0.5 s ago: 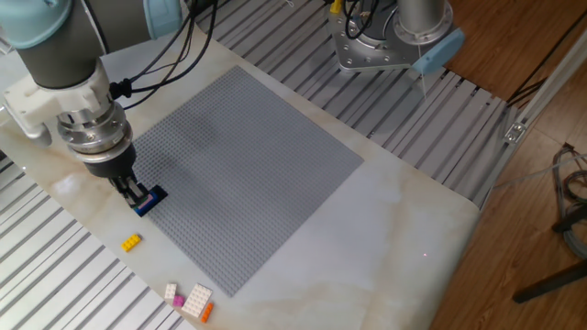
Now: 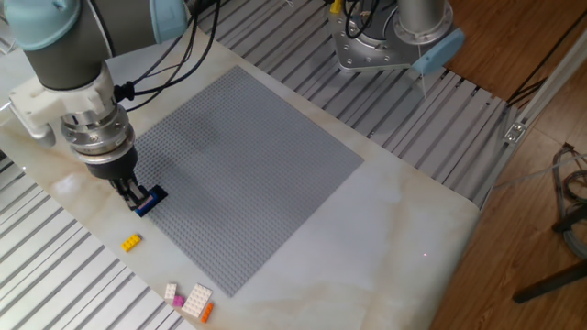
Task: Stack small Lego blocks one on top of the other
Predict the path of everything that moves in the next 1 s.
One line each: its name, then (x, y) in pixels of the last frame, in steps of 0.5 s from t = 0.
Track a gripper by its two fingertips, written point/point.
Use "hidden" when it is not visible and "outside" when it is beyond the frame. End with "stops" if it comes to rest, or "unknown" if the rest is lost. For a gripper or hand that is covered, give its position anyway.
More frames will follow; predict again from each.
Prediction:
gripper: (137, 210)/(134, 206) (135, 202)/(132, 199) (129, 193)/(126, 189)

